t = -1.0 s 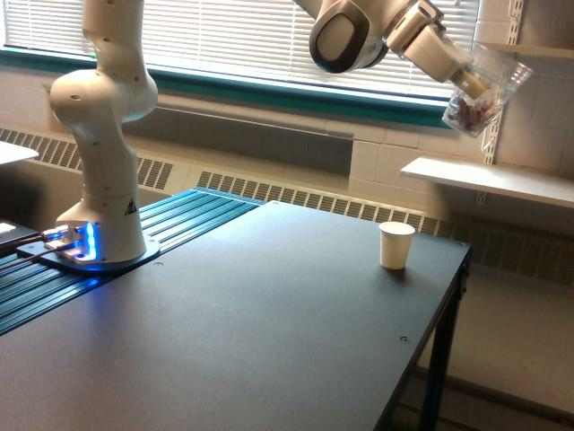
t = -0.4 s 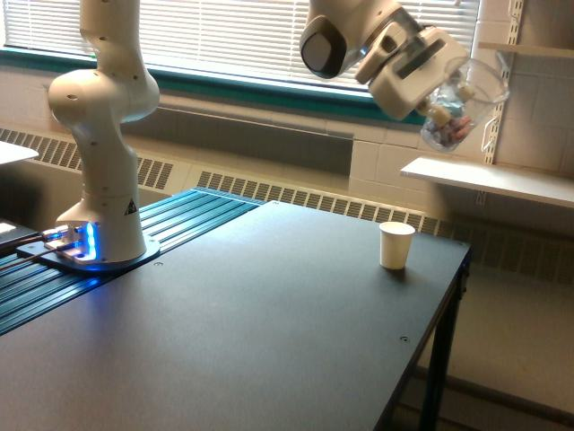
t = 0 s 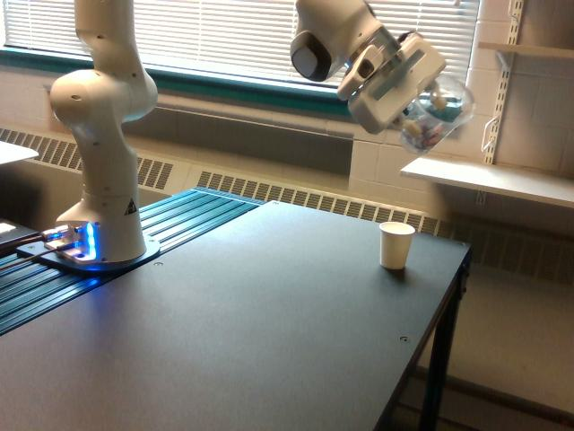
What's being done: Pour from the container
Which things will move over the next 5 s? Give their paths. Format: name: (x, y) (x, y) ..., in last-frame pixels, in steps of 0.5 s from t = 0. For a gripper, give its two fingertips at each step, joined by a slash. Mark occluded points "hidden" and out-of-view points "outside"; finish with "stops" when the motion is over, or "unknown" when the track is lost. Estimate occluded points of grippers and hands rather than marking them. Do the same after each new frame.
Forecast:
clear plastic cup: (436, 113) (413, 123) (401, 142) (395, 157) (389, 173) (388, 183) (390, 190) (393, 197) (393, 200) stops
wrapped candies: (424, 136) (400, 142) (388, 158) (383, 168) (377, 178) (377, 186) (380, 191) (383, 197) (384, 200) stops
robot gripper: (417, 134)/(440, 105) (396, 141)/(416, 116) (384, 157)/(404, 135) (378, 168)/(398, 148) (373, 180)/(392, 162) (372, 187)/(392, 171) (374, 193)/(394, 177) (376, 198)/(396, 183) stops

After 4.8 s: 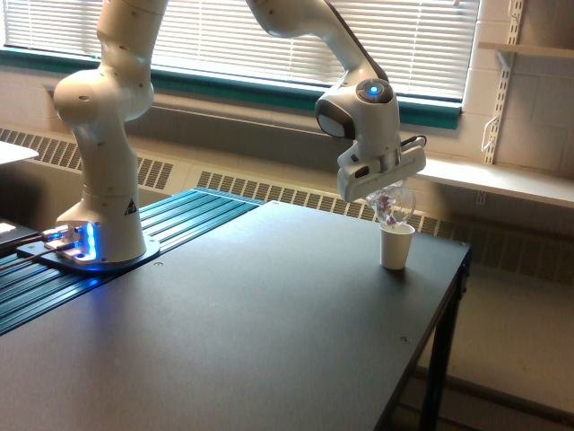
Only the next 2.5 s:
clear plastic cup: (392, 202) (390, 201) (389, 200) (385, 199) (381, 198) (381, 194)
wrapped candies: (385, 203) (385, 203) (386, 205) (387, 220) (383, 227) hidden
robot gripper: (376, 200)/(398, 187) (374, 199)/(397, 186) (372, 198)/(396, 186) (369, 197)/(393, 184) (366, 195)/(390, 182) (367, 190)/(390, 178)

